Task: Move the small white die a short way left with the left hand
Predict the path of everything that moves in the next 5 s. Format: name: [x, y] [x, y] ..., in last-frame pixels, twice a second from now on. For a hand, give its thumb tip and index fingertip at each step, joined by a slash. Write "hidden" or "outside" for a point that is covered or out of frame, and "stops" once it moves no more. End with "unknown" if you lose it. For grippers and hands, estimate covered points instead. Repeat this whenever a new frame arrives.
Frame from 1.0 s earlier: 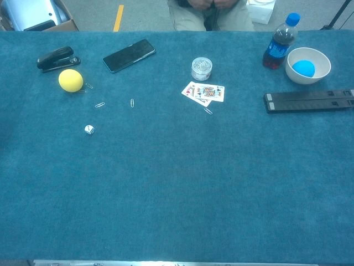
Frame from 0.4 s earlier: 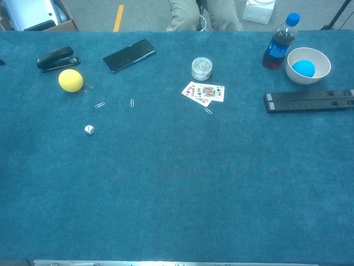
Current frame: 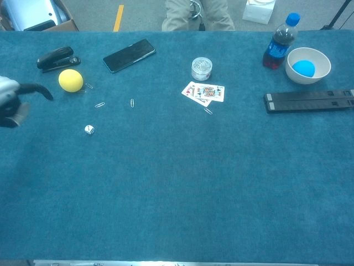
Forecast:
small white die: [90, 130] [90, 130] [90, 130] [90, 130] [86, 129] [81, 129] [79, 129] [79, 129] [76, 128] [71, 129] [71, 129]
left robot hand: [27, 104]/[52, 100] [53, 122]/[74, 122] [76, 132]/[97, 131] [76, 132]/[95, 131] [71, 131]/[90, 130] [60, 128]/[80, 126] [65, 130]/[85, 128] [67, 132]/[86, 130] [59, 130]/[78, 129] [47, 127]/[67, 126] [33, 104]/[58, 94]

